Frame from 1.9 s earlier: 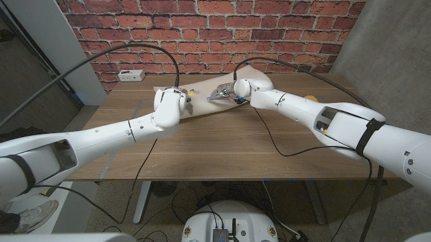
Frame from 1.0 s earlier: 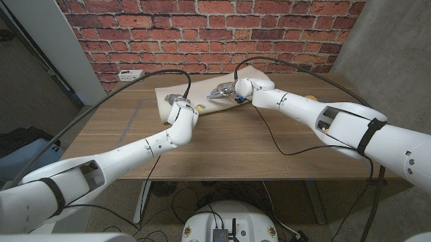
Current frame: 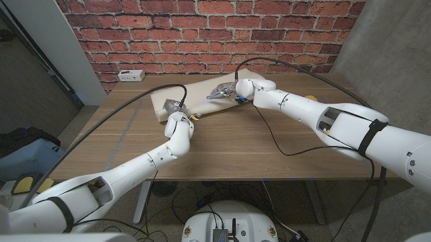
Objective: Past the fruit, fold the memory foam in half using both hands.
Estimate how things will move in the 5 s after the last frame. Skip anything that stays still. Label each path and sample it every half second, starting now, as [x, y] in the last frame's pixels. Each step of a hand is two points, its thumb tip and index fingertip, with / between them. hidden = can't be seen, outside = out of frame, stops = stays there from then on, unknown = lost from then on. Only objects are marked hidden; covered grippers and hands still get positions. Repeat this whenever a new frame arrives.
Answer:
cream memory foam sheet: [208, 95] [206, 95] [204, 95] [200, 95] [196, 95] [193, 94] [190, 92] [193, 89] [197, 87] [201, 86] [204, 86]
left robot hand: [173, 110]/[164, 104] [176, 105]/[166, 96] [174, 103]/[163, 92] [169, 95]/[157, 82] [170, 84]/[161, 71] [174, 72]/[169, 60] [179, 63]/[178, 50] [193, 60]/[197, 48] [204, 59]/[209, 48] [213, 62]/[217, 52] [219, 65]/[223, 55]
right robot hand: [207, 98]/[209, 95] [213, 95]/[217, 92] [219, 96]/[222, 92] [215, 101]/[218, 97] [212, 105]/[213, 101] [210, 109]/[209, 105] [208, 113]/[205, 108] [207, 115]/[206, 109] [208, 116]/[207, 110] [210, 116]/[209, 110] [212, 116]/[211, 110]

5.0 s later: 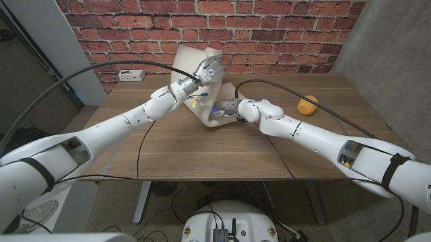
cream memory foam sheet: [204, 86] [206, 87] [209, 88] [211, 89] [212, 90] [214, 91] [215, 92] [217, 92] stops
left robot hand: [219, 65]/[223, 55] [224, 67]/[227, 59] [228, 69]/[231, 63] [233, 72]/[236, 67] [234, 73]/[237, 69] [236, 75]/[239, 71] [237, 75]/[240, 72] [238, 75]/[241, 72] [238, 76]/[241, 72] [238, 77]/[244, 69] [239, 80]/[245, 64]
right robot hand: [212, 116]/[211, 110] [216, 112]/[215, 107] [219, 108]/[220, 103] [223, 105]/[224, 99] [229, 99]/[232, 89] [236, 93]/[240, 78] [244, 90]/[249, 73] [254, 92]/[260, 74] [262, 88]/[270, 70] [269, 80]/[278, 61] [274, 73]/[284, 54]

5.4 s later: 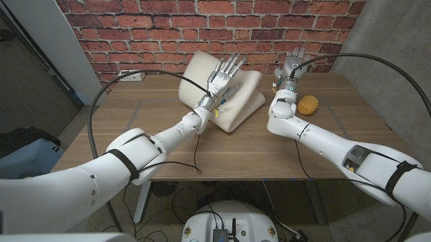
left robot hand: [242, 83]/[243, 61] [243, 86]/[238, 63] [244, 85]/[236, 62] [245, 85]/[238, 61] [244, 86]/[240, 61] [243, 87]/[239, 60] [241, 88]/[237, 61] [241, 89]/[237, 62] [243, 76]/[236, 53] [235, 66]/[227, 46] [225, 59]/[215, 44]
right robot hand: [277, 70]/[288, 52] [274, 63]/[284, 50] [261, 69]/[265, 58] [249, 78]/[251, 71] [244, 85]/[242, 79] [242, 85]/[240, 81] [240, 87]/[237, 84] [241, 94]/[238, 90] [245, 104]/[243, 99] stops

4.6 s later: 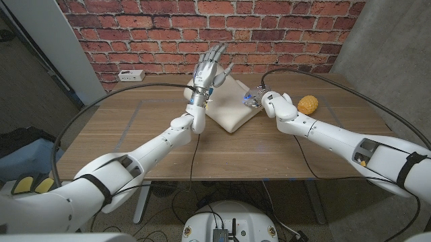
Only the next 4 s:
cream memory foam sheet: [223, 97] [223, 97] [224, 96] [226, 95] [226, 93] [225, 89] [226, 86] [228, 83] [230, 80]
left robot hand: [233, 64]/[226, 45] [223, 58]/[213, 43] [211, 56]/[202, 44] [203, 54]/[197, 47] [199, 54]/[194, 48] [196, 53]/[192, 47] [191, 50]/[188, 44] [186, 47]/[183, 40] [181, 44]/[179, 37]
right robot hand: [244, 104]/[243, 99] [245, 104]/[244, 99] [246, 103]/[244, 98] [247, 100]/[247, 95] [249, 92]/[249, 87] [257, 81]/[254, 74] [264, 74]/[262, 66] [272, 69]/[272, 58] [279, 64]/[282, 51]

